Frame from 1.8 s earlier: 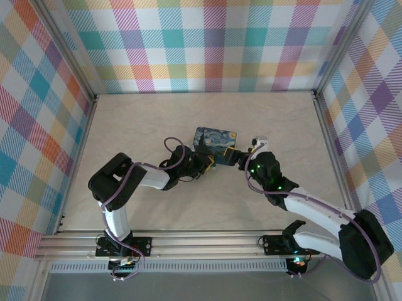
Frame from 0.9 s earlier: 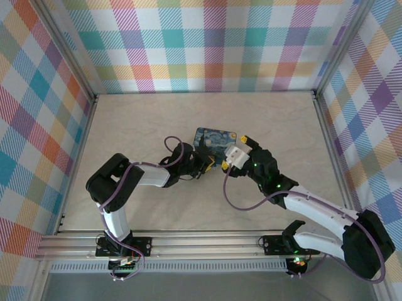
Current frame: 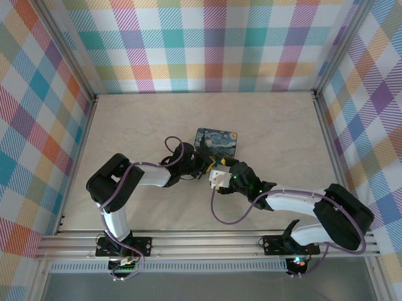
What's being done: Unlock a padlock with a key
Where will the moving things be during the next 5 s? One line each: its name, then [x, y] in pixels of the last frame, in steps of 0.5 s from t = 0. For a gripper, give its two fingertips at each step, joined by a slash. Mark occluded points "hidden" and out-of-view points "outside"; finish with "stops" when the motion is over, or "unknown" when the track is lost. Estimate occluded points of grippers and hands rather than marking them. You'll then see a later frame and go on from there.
small blue padlock: [214, 165] [214, 165] hidden hidden hidden hidden hidden hidden hidden hidden [225, 161]
small silver key: [215, 169] hidden hidden hidden hidden hidden hidden hidden hidden hidden [227, 165]
robot's left gripper: [214, 161]/[214, 160] [214, 161]/[215, 160] [214, 161]/[215, 160] [215, 161]/[215, 161] [215, 161]/[215, 160] [215, 160]/[215, 159] [215, 159]/[215, 158] [214, 161]/[216, 157] [209, 159]/[215, 151] [196, 155]/[204, 146] [188, 155]/[198, 147]
robot's right gripper: [218, 177]/[223, 159] [217, 173]/[221, 162] [217, 169]/[219, 163] [216, 167]/[218, 163] [218, 164]/[218, 164] [218, 163]/[218, 163] [218, 163]/[218, 163] [218, 163]/[218, 163] [219, 163]/[219, 163] [221, 163]/[221, 163] [228, 162]/[228, 162]

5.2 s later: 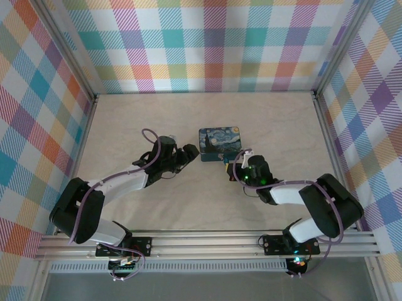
robot's left gripper: [187, 157]/[197, 149] [186, 158]/[197, 151] [186, 158]/[197, 150] [187, 152]/[198, 144] [198, 137]/[210, 131] [214, 130]/[225, 125] [222, 136]/[233, 131] stops
robot's right gripper: [229, 162]/[229, 162] [231, 165]/[231, 165] [232, 166]/[233, 166] [234, 166]/[239, 169] [237, 157]/[253, 163] [232, 153]/[247, 156] [228, 156]/[242, 160] [226, 153]/[238, 155] [225, 157]/[235, 158] [224, 156]/[231, 156] [224, 156]/[229, 156]

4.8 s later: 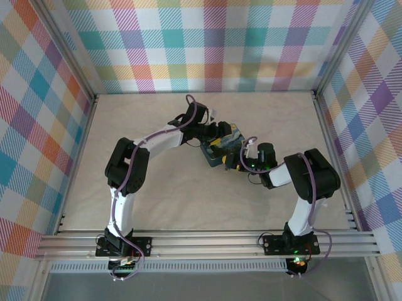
small blue padlock: [228, 166] [227, 167] [225, 168] [225, 169] [224, 170] [223, 171] stops
small silver key: [226, 169] [225, 171] [223, 172] [222, 174] [221, 175] stops
robot's right gripper: [224, 156]/[230, 157] [224, 157]/[229, 157] [223, 158]/[227, 159] [224, 160]/[227, 160] [224, 161]/[227, 161] [225, 163]/[226, 163] [226, 164]/[228, 164] [223, 166]/[228, 165] [222, 164]/[225, 164] [220, 163]/[224, 162] [218, 162]/[222, 162]

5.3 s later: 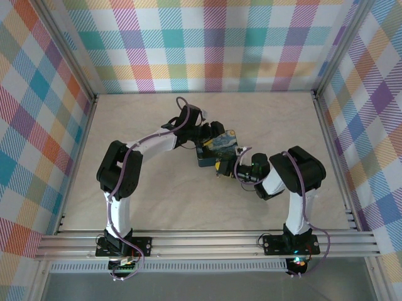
Starry Night tin box: [217, 149] [217, 149] [215, 150] [213, 151] [208, 152] stops
robot's left gripper: [213, 137]/[225, 131] [212, 137]/[224, 131] [211, 137]/[223, 131] [208, 141]/[220, 135] [204, 144]/[216, 138] stops
robot's right gripper: [216, 162]/[221, 161] [217, 162]/[219, 162] [217, 163]/[222, 163] [216, 162]/[224, 162] [217, 153]/[224, 153] [217, 159]/[223, 159] [213, 159]/[219, 159] [214, 162]/[218, 162] [215, 162]/[218, 162] [216, 163]/[218, 163] [217, 164]/[218, 164]

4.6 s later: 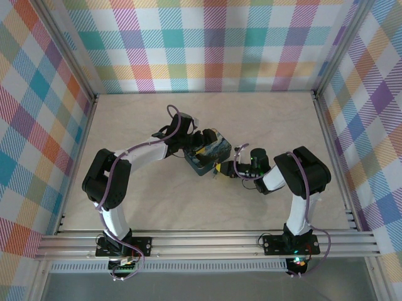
small blue padlock: [215, 171] [215, 170] [214, 170] [214, 170] [214, 170] [214, 170] [215, 170] [217, 169] [219, 167] [223, 166] [229, 168]
small silver key: [214, 176] [212, 174] [210, 173] [211, 174] [211, 174] [212, 175] [213, 175] [215, 174] [215, 172] [220, 170] [227, 173]
robot's left gripper: [204, 144]/[216, 138] [204, 144]/[216, 138] [204, 144]/[216, 138] [204, 144]/[216, 138] [204, 144]/[216, 138] [204, 144]/[216, 138] [204, 144]/[216, 138] [204, 144]/[216, 138] [203, 144]/[215, 138] [202, 144]/[214, 137] [195, 135]/[209, 129]
robot's right gripper: [217, 164]/[218, 164] [217, 164]/[219, 164] [215, 161]/[220, 161] [213, 161]/[217, 161] [215, 162]/[217, 162] [215, 163]/[217, 163] [217, 163]/[217, 163] [220, 162]/[220, 162] [221, 159]/[221, 159] [228, 159]/[228, 159] [232, 157]/[233, 157]

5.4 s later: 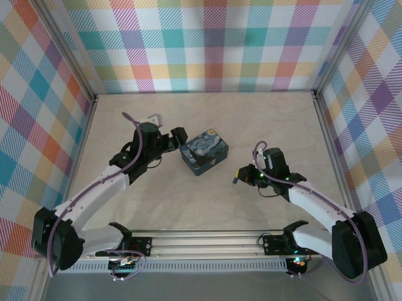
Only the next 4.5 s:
small blue padlock: [236, 179] [240, 194] [241, 199] stops
small silver key: [233, 185] [238, 200] [239, 205] stops
robot's left gripper: [164, 134]/[182, 129] [146, 135]/[166, 128] [143, 137]/[164, 131] [140, 137]/[163, 131] [130, 129]/[155, 123] [110, 137]/[134, 127] [115, 146]/[138, 139] [125, 147]/[147, 146] stops
robot's right gripper: [237, 171]/[237, 172] [242, 191]/[242, 191] [241, 192]/[241, 192] [239, 182]/[244, 183] [252, 152]/[265, 152] [271, 145]/[295, 147] [274, 147]/[296, 150] [271, 142]/[292, 144] stops

